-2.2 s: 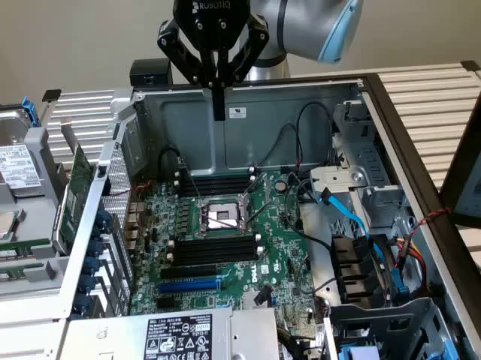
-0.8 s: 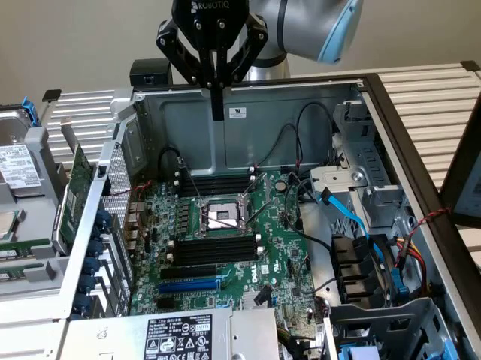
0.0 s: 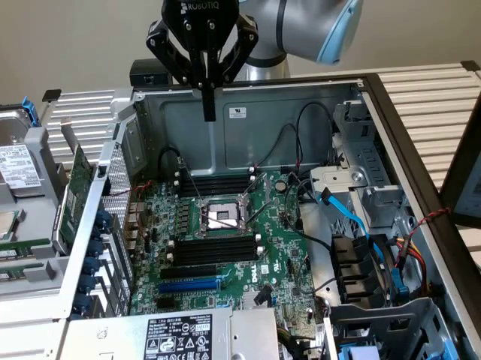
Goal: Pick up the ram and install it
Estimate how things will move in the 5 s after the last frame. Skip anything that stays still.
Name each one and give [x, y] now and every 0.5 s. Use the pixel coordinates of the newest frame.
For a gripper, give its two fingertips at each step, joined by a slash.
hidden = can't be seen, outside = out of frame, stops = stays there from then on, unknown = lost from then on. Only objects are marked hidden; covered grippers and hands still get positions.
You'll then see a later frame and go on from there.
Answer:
black Robotiq gripper: [207, 121]/[213, 121] [202, 121]/[208, 121] [198, 122]/[204, 122] [193, 123]/[199, 123] [186, 124]/[192, 124] [176, 125]/[182, 124] [162, 126]/[168, 125] [144, 128]/[150, 127] [126, 129]/[132, 129] [107, 131]/[114, 130] [89, 133]/[96, 133]

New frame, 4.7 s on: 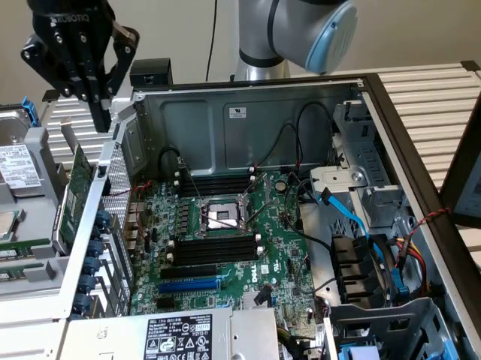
black Robotiq gripper: [100, 132]/[106, 131] [82, 134]/[89, 133] [65, 137]/[71, 136] [54, 139]/[61, 138] outside outside outside outside outside outside outside

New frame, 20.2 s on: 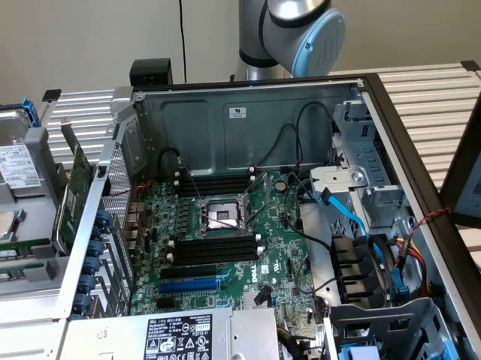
black Robotiq gripper: outside outside outside outside [0, 238]/[5, 223] [2, 246]/[8, 229] [3, 253]/[10, 234] [5, 260]/[13, 240] [8, 266]/[15, 246] [10, 271]/[17, 251] [11, 275]/[18, 254]

